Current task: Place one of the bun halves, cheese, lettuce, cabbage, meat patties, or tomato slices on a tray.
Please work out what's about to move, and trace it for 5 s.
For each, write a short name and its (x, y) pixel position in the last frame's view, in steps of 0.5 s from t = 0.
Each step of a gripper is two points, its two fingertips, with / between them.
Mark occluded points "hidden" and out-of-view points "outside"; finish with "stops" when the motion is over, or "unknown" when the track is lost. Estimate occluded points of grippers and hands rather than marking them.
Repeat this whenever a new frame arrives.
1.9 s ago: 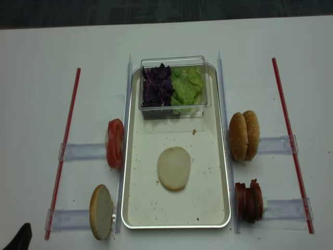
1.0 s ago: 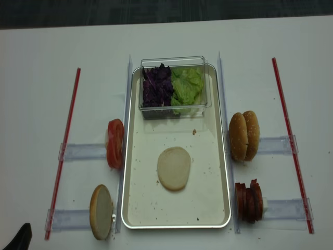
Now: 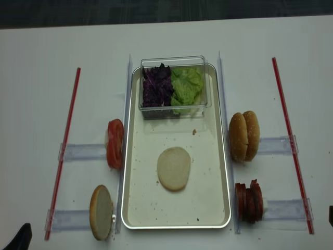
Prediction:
right black gripper: (330, 207)/(332, 207) (324, 204)/(332, 203) (318, 200)/(332, 199) (311, 186)/(332, 184) (292, 127)/(328, 125) (274, 89)/(313, 86) (267, 76)/(303, 75) (241, 74)/(278, 70) (203, 76)/(238, 70) (178, 80)/(213, 74) (168, 79)/(201, 75)

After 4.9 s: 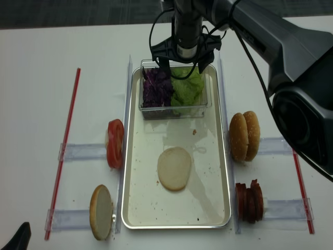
green lettuce leaf: (187, 86) (187, 86) (187, 86) (187, 86) (187, 86) (187, 86) (187, 87) (187, 88) (187, 86) (185, 81) (182, 77)
right black gripper: (168, 78)/(200, 73) (169, 87)/(201, 83) (171, 93)/(201, 88) (176, 96)/(199, 91) (176, 87)/(196, 83) (174, 89)/(193, 86) (180, 89)/(188, 87) (182, 88)/(187, 87) (183, 84)/(186, 83) (181, 71)/(184, 71) (178, 67)/(181, 66)

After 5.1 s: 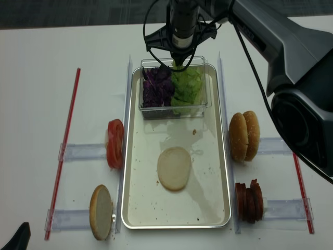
green lettuce leaf: (182, 77) (179, 95) (172, 129) (178, 172) (176, 178) (176, 176) (173, 172) (172, 170) stops
right black gripper: (177, 66)/(180, 66) (175, 87)/(178, 87) (168, 120)/(171, 119) (174, 163)/(177, 162) (171, 169)/(174, 168) (170, 167)/(173, 167) (161, 167)/(182, 162) (158, 168)/(187, 160) (156, 168)/(191, 159) (152, 149)/(191, 141) (146, 106)/(185, 102)

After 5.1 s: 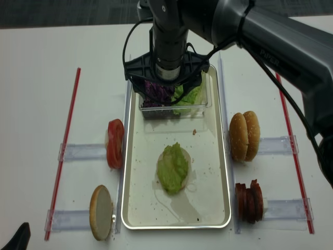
right black gripper: (145, 99)/(184, 96) (179, 70)/(217, 67) (253, 35)/(291, 36) (269, 33)/(308, 35) (271, 32)/(309, 34) (268, 34)/(307, 36) (269, 44)/(306, 47) (287, 98)/(321, 99) (304, 149)/(332, 149) (316, 186)/(332, 186) (325, 187)/(332, 187)

